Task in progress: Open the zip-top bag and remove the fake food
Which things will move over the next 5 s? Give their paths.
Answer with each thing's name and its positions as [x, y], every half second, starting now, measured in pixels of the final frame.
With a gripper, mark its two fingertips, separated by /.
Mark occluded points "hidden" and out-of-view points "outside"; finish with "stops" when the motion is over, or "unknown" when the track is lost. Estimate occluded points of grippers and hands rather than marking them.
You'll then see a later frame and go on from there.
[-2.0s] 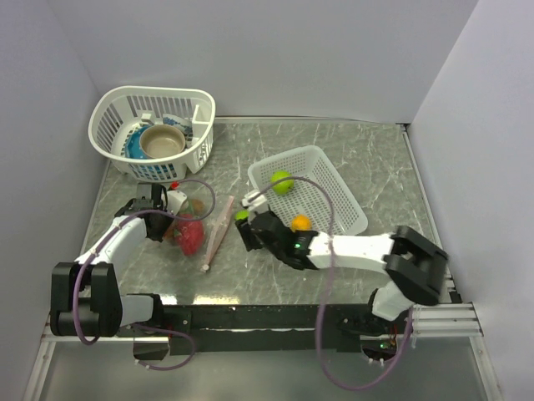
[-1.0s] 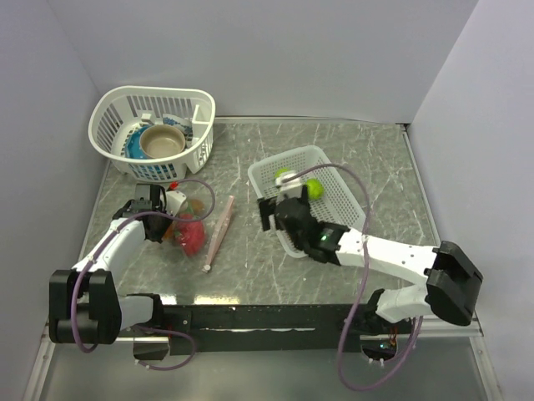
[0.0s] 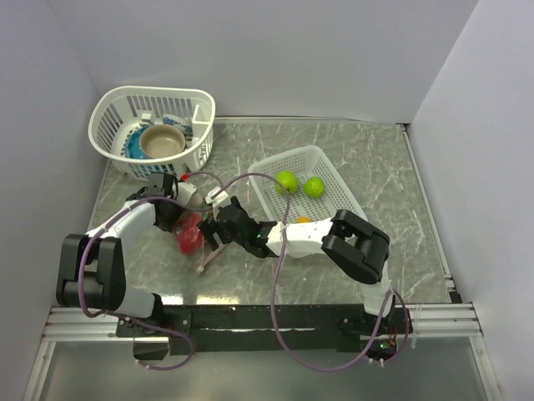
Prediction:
red dragon fruit: [190, 232] [185, 234] [184, 234] [184, 234] [185, 237] [191, 243] [193, 243] [193, 242] [194, 242] [198, 242] [204, 242]
white radish with green leaves: [191, 200] [192, 202] hidden hidden hidden [196, 207] [195, 207] [195, 206] [195, 204] [200, 204] [210, 205]
robot's left gripper: [168, 226]/[168, 226] [174, 225]/[174, 225] [174, 224]/[174, 224] [175, 224]/[175, 224] [174, 225]/[174, 225] [177, 231]/[177, 231] [172, 232]/[172, 232] [172, 232]/[172, 232] [173, 229]/[173, 229] [173, 193]/[173, 193] [184, 192]/[184, 192]
robot's right gripper: [206, 236]/[227, 219] [190, 247]/[209, 229] [181, 240]/[201, 224] [175, 236]/[195, 219] [178, 236]/[194, 222] [211, 237]/[211, 237] [230, 248]/[232, 246] [209, 239]/[219, 234] [221, 234]/[229, 231] [229, 241]/[232, 240] [231, 248]/[241, 244]

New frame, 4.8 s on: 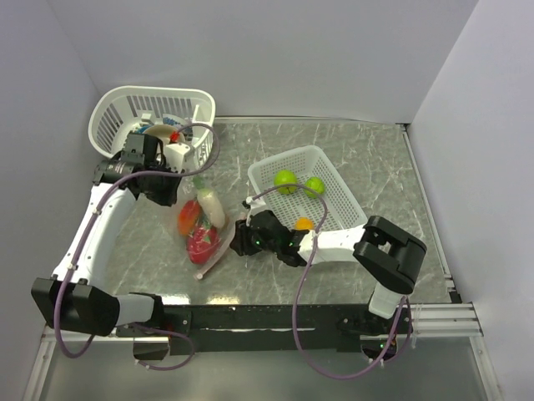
clear zip-top bag with pink seal: [200, 222] [199, 224] [193, 230] [192, 232] [193, 232] [194, 231] [192, 230] [188, 230] [187, 230] [191, 231] [194, 231]
brown kiwi: [217, 226] hidden [204, 220] [206, 220] hidden [209, 223] [208, 224] [206, 226] hidden hidden hidden
red dragon fruit: [203, 241] [206, 243] [194, 241] [190, 239] [190, 239] [191, 239] [191, 240] [186, 240] stops
red-orange mango: [189, 217] [189, 223] [174, 229] [171, 230] [173, 228] [174, 228] [173, 228] [172, 227] hidden hidden hidden
white radish with green leaves: [209, 205] [210, 207] [194, 209] [189, 210] [191, 210] [192, 211] [192, 210] [189, 207] [188, 206] [191, 206] [193, 207]
robot's left gripper: [178, 201]/[178, 201] [187, 195]/[187, 195] [148, 242]/[148, 242] [156, 238]/[156, 238] [159, 237]/[159, 237] stops
robot's right gripper: [231, 245]/[239, 241] [232, 248]/[243, 244] [235, 248]/[246, 244] [217, 241]/[228, 235] [189, 247]/[207, 234] [211, 248]/[230, 236] [203, 232]/[219, 224] [198, 227]/[222, 217] [198, 227]/[217, 218] [210, 234]/[226, 226] [255, 205]/[273, 199]

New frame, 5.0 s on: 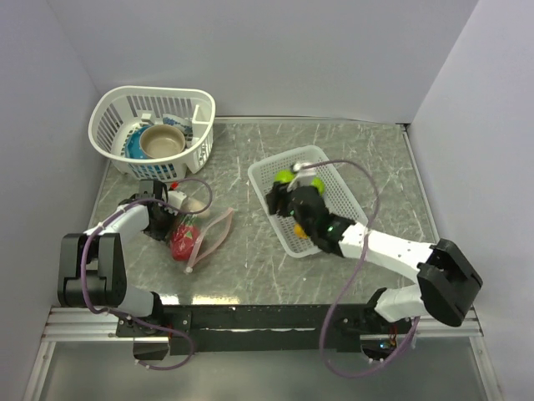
clear zip-top bag with pink seal: [194, 231] [194, 231] [193, 231] [185, 231] [182, 228] [180, 227] [180, 227] [184, 226] [187, 224] [189, 221] [191, 220]
red dragon fruit: [184, 240] [184, 240] [184, 240] [177, 241] [176, 241] [176, 241] [177, 241] [183, 242] [193, 238] [197, 227] [200, 224]
red-orange mango: hidden hidden hidden [179, 221] [179, 221] hidden hidden [179, 218] [178, 217] [176, 228] [177, 231]
robot's left gripper: [162, 238]/[162, 238] [163, 238]/[163, 238] [163, 238]/[163, 238] [167, 235]/[167, 235] [167, 234]/[167, 234] [166, 235]/[166, 235] [168, 236]/[168, 236] [167, 225]/[167, 225] [165, 222]/[165, 222] [169, 198]/[169, 198] [174, 207]/[174, 207]
robot's right gripper: [267, 196]/[285, 193] [258, 208]/[281, 203] [209, 242]/[228, 228] [186, 252]/[205, 234] [174, 249]/[191, 231] [168, 245]/[185, 225] [167, 246]/[187, 226] [179, 246]/[198, 230] [190, 247]/[208, 233] [226, 242]/[248, 228] [224, 249]/[245, 233]

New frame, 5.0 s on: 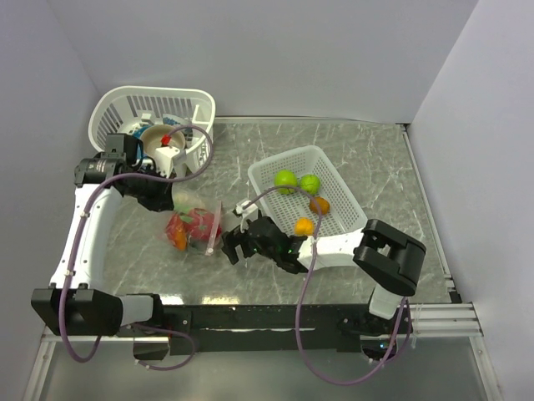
clear zip-top bag with pink seal: [191, 220] [191, 220] [186, 219] [180, 217] [184, 218] [192, 219] [193, 219] [199, 222] stops
red dragon fruit: [200, 224] [199, 224] [197, 223] [193, 223] [205, 225] [231, 230] [248, 236] [257, 248] stops
red-orange mango: [177, 231] [176, 231] [174, 231] [167, 226] [177, 229] [200, 232] [209, 230] [210, 231] stops
white radish with green leaves: [189, 203] [189, 203] [189, 201] [186, 198] [195, 202] [215, 211] [224, 217] stops
green cucumber: [193, 238] [192, 238] [188, 236] hidden hidden [214, 237] [229, 251] [238, 277] [241, 282] [242, 284] [242, 287]
robot's left gripper: [175, 207]/[175, 207] [175, 206]/[175, 206] [178, 206]/[178, 206] [179, 206]/[179, 206] [178, 208]/[178, 208] [166, 194]/[166, 194] [152, 199]/[152, 199] [154, 203]/[154, 203] [158, 205]/[158, 205] stops
robot's right gripper: [223, 248]/[244, 232] [214, 239]/[233, 223] [200, 239]/[218, 222] [187, 235]/[206, 220] [199, 237]/[214, 225] [235, 243]/[252, 229] [256, 232]/[275, 219] [262, 229]/[279, 215] [237, 247]/[254, 222] [250, 255]/[265, 231] [239, 262]/[253, 238]

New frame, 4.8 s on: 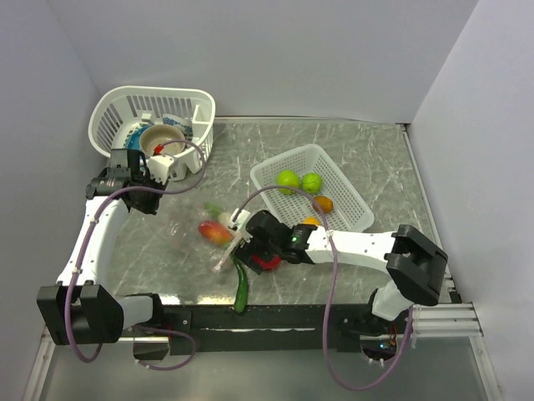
bumpy green lime: [312, 183] [312, 183] [313, 182] [311, 180] [306, 174] stops
green apple: [288, 181] [288, 181] [290, 181] [289, 181] [287, 191] [288, 194] stops
brown kiwi: [323, 204] [323, 204] [325, 203] hidden [319, 192] [316, 187] [316, 187] [316, 187] hidden hidden [316, 187]
red dragon fruit: [261, 252] [249, 250] [270, 236] [309, 208] [323, 203] [319, 201] stops
green cucumber: [242, 287] [243, 287] [240, 289] [239, 289] [239, 289] [239, 289] [248, 287] [264, 265] [292, 213] [298, 201] [295, 205]
robot's right gripper: [249, 263]/[264, 239] [236, 254]/[247, 237] [258, 243]/[274, 224] [296, 200]/[323, 191] [262, 214]/[289, 201] [228, 277]/[248, 260] [236, 280]/[247, 271] [254, 252]/[255, 252] [308, 178]/[316, 177] [280, 183]/[305, 176] [252, 246]/[258, 240]

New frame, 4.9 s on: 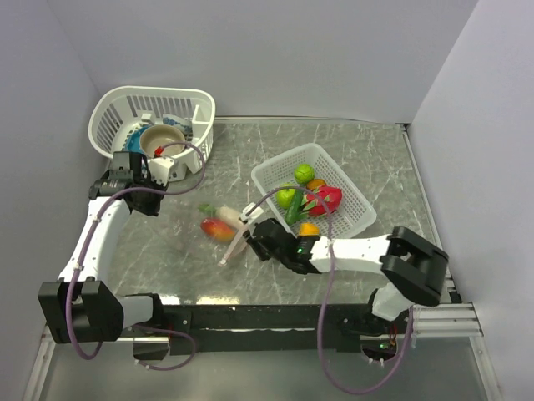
clear zip-top bag with pink seal: [202, 227] [204, 229] [199, 227] [200, 222] [202, 218] [202, 215] [203, 214] [205, 216] [207, 218] [205, 216] [203, 214]
red-orange mango: [218, 229] [222, 228] [211, 229] [207, 230] [213, 227] [229, 236] [239, 244] [242, 240] [281, 187] [287, 178] [286, 177]
white radish with green leaves: [229, 218] [228, 216] [215, 213] [213, 211] [217, 205] [214, 213] [214, 219] [216, 219] [220, 219] [218, 216] [217, 214]
robot's left gripper: [160, 209]/[160, 209] [163, 217]/[163, 217] [167, 219]/[167, 219] [168, 202]/[168, 202] [181, 191]/[181, 191] [181, 176]/[181, 176] [181, 207]/[181, 207] [179, 203]/[179, 203] [178, 214]/[178, 214] [174, 205]/[174, 205] [175, 203]/[175, 203]
robot's right gripper: [253, 244]/[258, 239] [234, 240]/[252, 224] [222, 236]/[233, 224] [222, 250]/[229, 241] [213, 251]/[231, 233] [237, 245]/[259, 229] [225, 248]/[245, 230] [230, 248]/[242, 237] [267, 195]/[284, 188] [273, 193]/[299, 184] [232, 225]/[249, 206]

